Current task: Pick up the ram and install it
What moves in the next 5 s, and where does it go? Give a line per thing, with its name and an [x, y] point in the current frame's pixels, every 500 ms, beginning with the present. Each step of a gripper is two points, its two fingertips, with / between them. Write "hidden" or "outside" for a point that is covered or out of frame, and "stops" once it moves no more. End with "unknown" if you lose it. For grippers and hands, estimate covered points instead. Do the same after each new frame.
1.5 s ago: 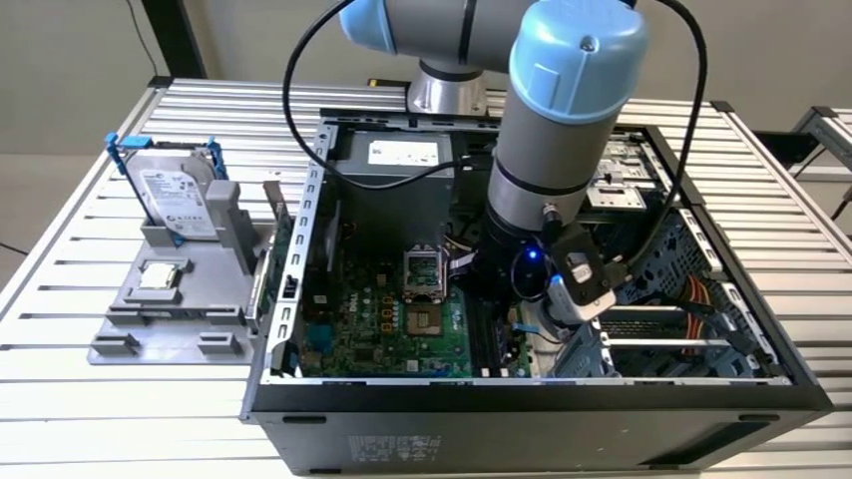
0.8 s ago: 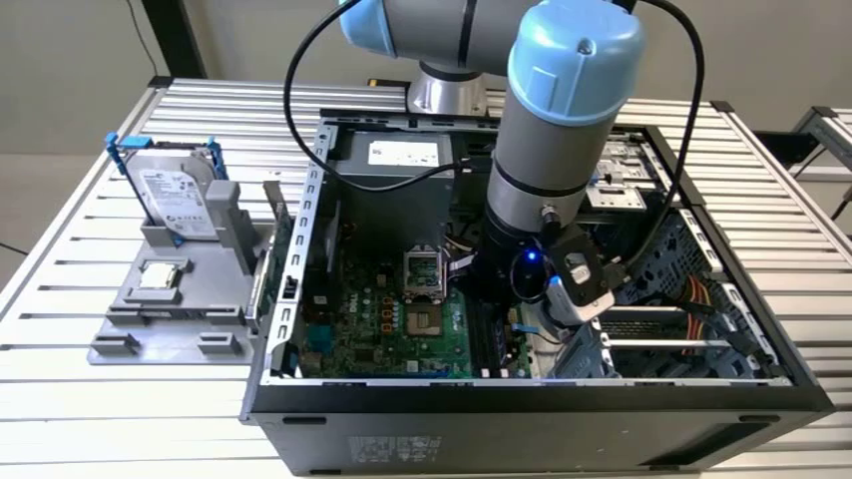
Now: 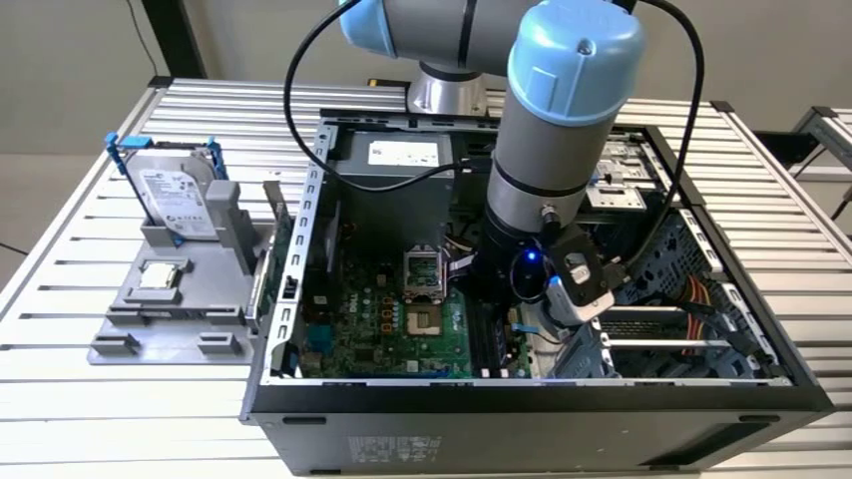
gripper: [498, 316]/[498, 316] [537, 310]/[462, 310] [537, 309]/[463, 309] [540, 303]/[464, 303] [543, 296]/[466, 296] [544, 295]/[466, 294] [503, 301]/[503, 301] stops

